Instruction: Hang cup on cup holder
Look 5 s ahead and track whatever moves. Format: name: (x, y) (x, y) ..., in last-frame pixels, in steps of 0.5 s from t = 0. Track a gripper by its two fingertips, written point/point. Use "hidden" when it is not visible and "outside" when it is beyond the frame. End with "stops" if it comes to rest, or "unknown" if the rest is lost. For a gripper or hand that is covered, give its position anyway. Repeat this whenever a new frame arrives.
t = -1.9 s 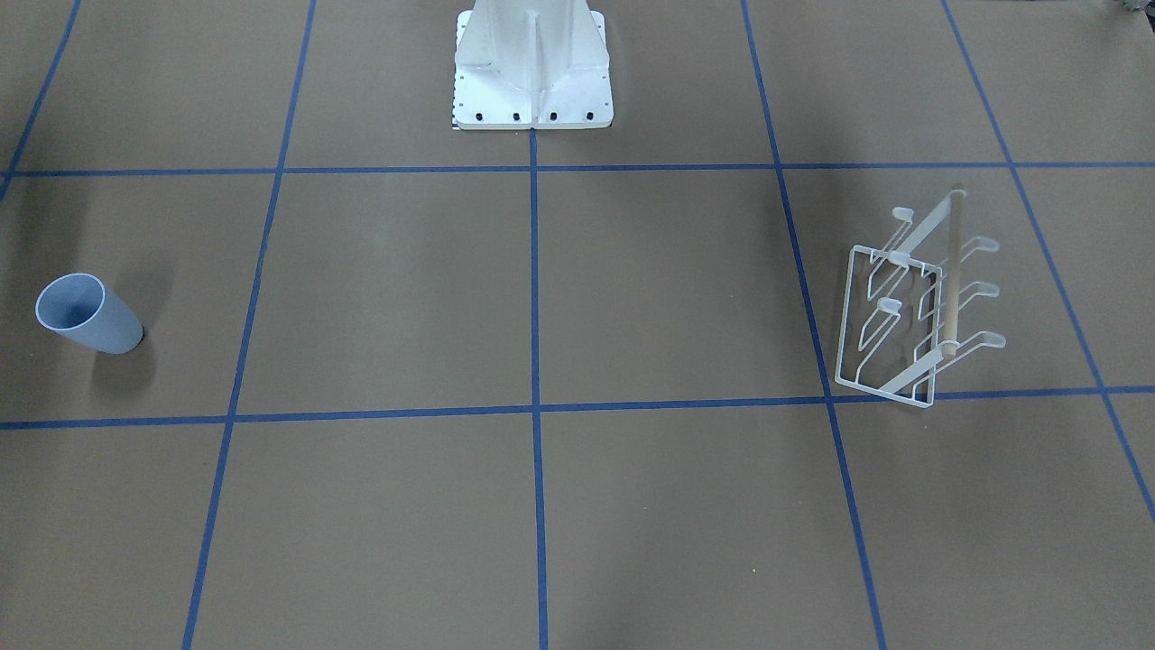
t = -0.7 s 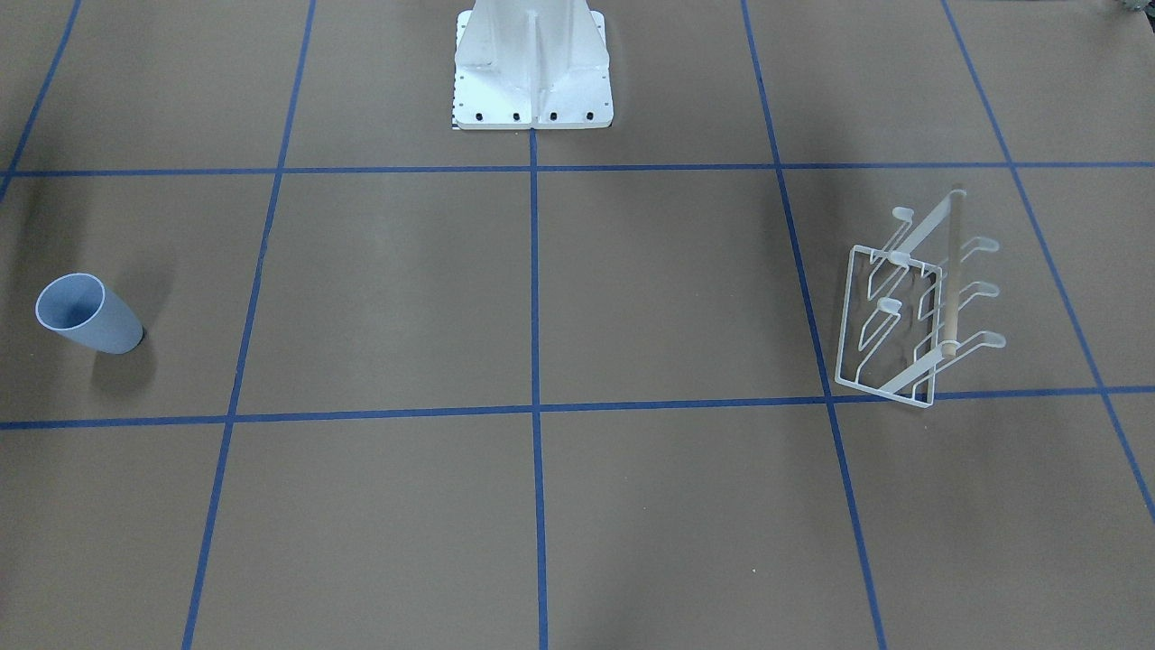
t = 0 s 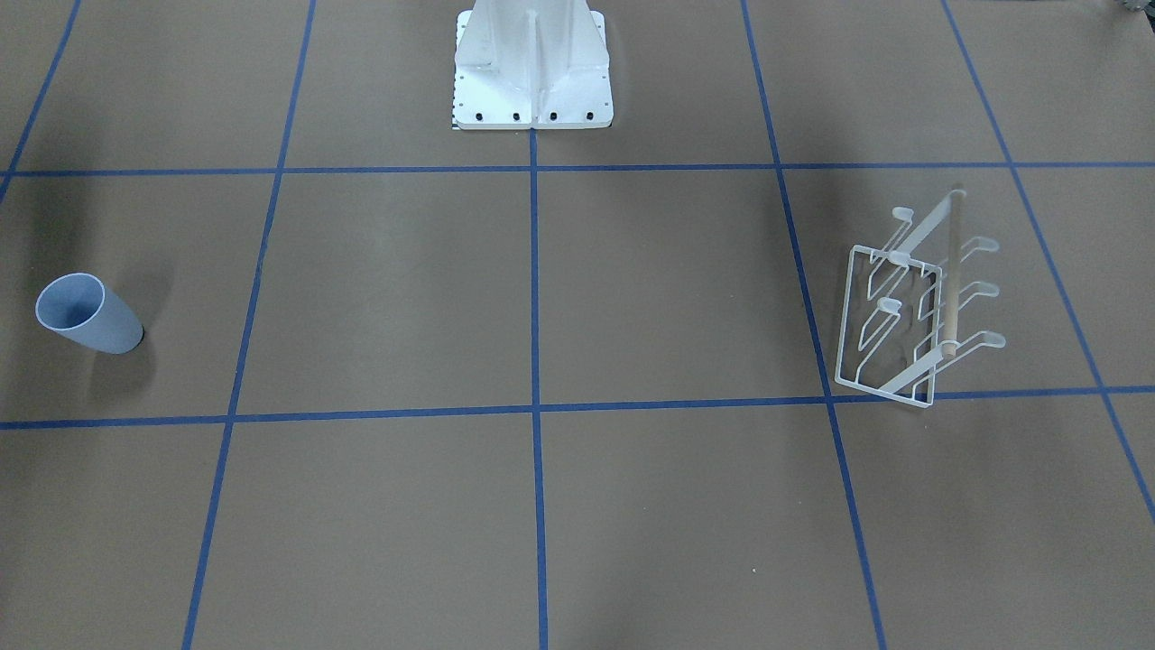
light blue cup: (90, 314) (90, 314) (90, 314) (90, 314) (90, 314) (89, 313) (86, 309) (102, 281) (155, 235) (207, 188) (270, 131)
robot's left gripper: outside outside outside outside outside outside outside outside outside outside/(1135, 290) (1010, 270)/(974, 238)
robot's right gripper: outside outside (53, 292)/outside (71, 295)/(0, 313) (76, 297)/(7, 313) (77, 304)/(31, 315) (57, 315)/(53, 317) (51, 295)/(47, 297) (131, 276)/(128, 278) (205, 221)/(202, 224) (248, 153)/(247, 157)

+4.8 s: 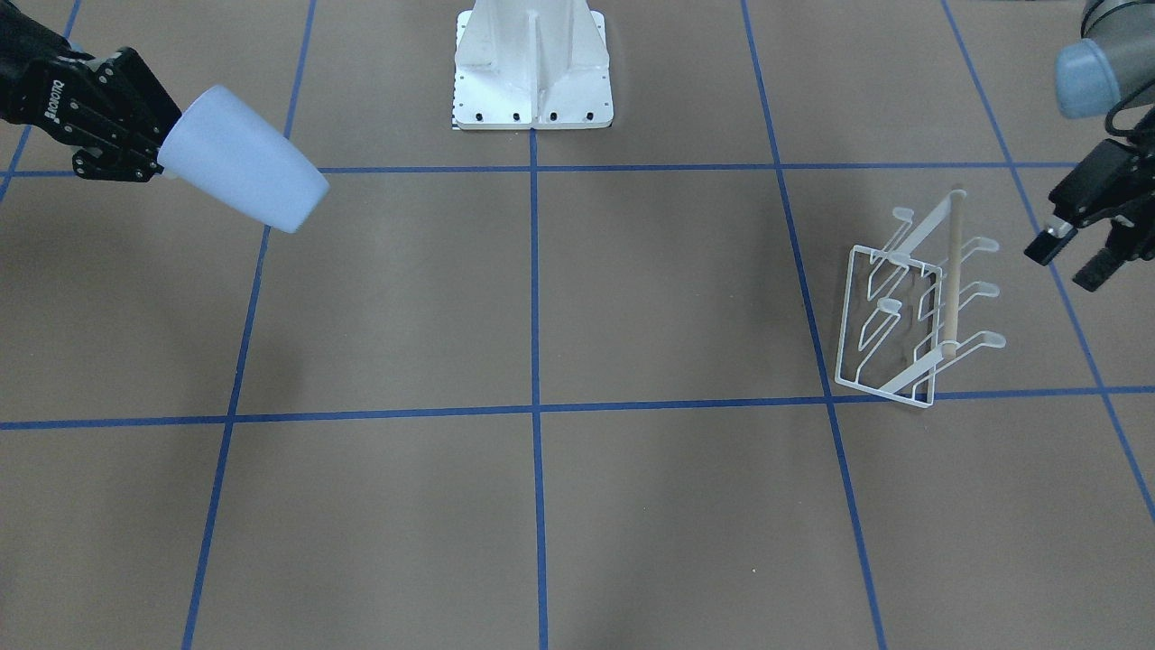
light blue cup: (240, 159) (321, 86) (386, 32) (421, 16) (456, 1) (472, 0) (476, 0) (480, 0) (480, 0) hidden hidden
robot's left gripper: (1083, 290)/(1035, 265) (903, 231)/(881, 190) (738, 155)/(725, 104) (598, 89)/(583, 36) (550, 52)/outside (527, 31)/outside (515, 16)/outside (503, 2)/outside outside outside outside
robot's right gripper: (225, 180)/(223, 183) (304, 106)/(303, 110) (387, 46)/(387, 50) (422, 10)/(422, 14) outside outside outside outside outside outside/(439, 26) outside/(410, 59)

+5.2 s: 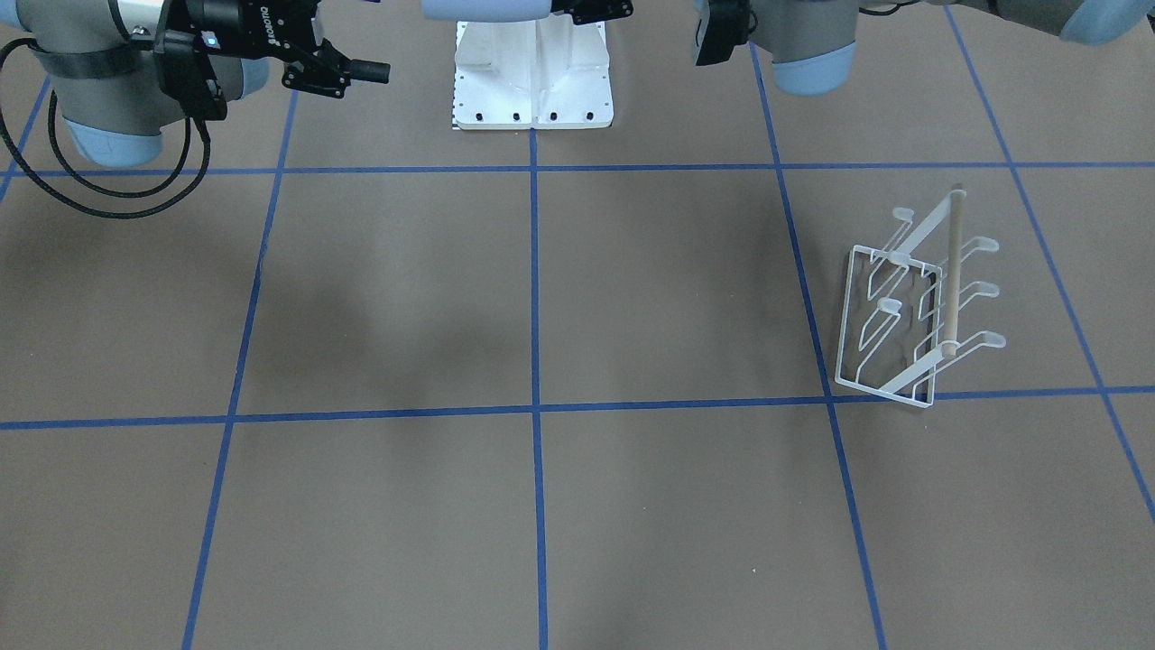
light blue cup: (487, 2) (567, 83) (647, 164) (745, 194) (848, 210) (946, 225) (956, 220) (964, 218) (954, 244) (944, 271) (933, 295)
robot's left gripper: (522, 9)/outside (582, 87)/(569, 40) (683, 176)/(653, 136) (812, 227)/(769, 197) (923, 239)/(873, 217) (1002, 212)/(944, 196) (1036, 199)/(976, 191) (1008, 209)/(949, 205) (985, 245)/(924, 243) (991, 273)/(929, 273) (979, 282)/(918, 282)
robot's right gripper: outside/(392, 72) (283, 99)/(286, 167) (136, 277)/(99, 334) outside outside outside outside outside outside outside outside

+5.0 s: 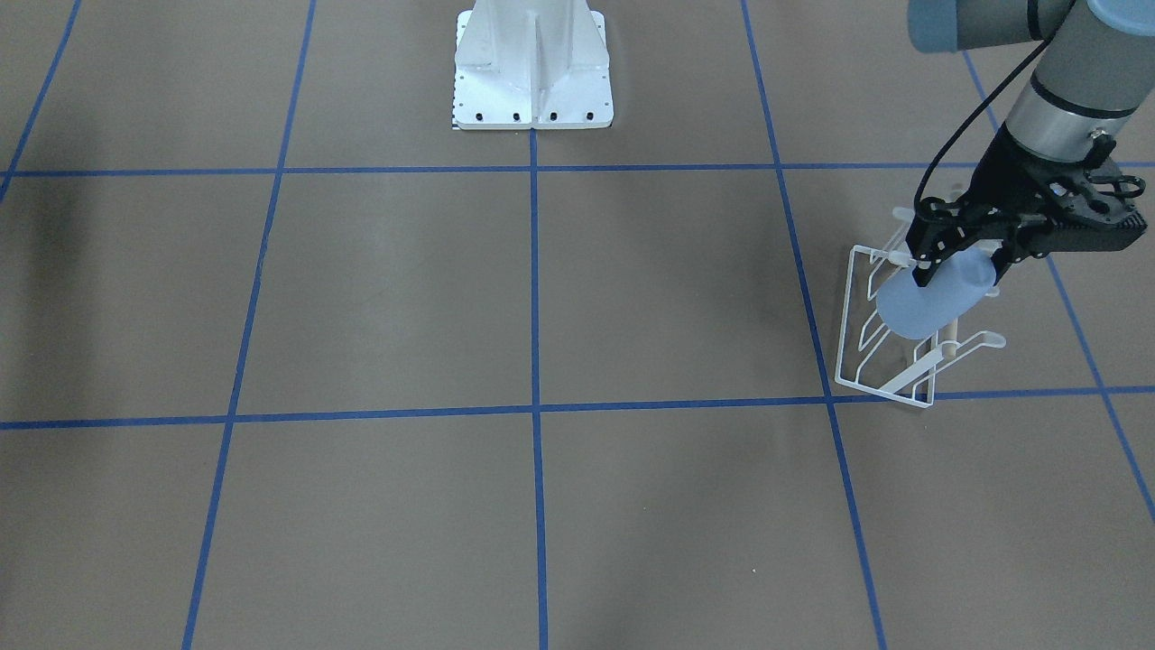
light blue cup: (935, 294) (912, 304) (889, 315) (867, 325) stops
robot's left gripper: (981, 282)/(920, 282) (962, 285)/(902, 284) (960, 295)/(900, 296) (973, 288)/(893, 287) (1110, 280)/(1018, 274) outside outside outside outside stops

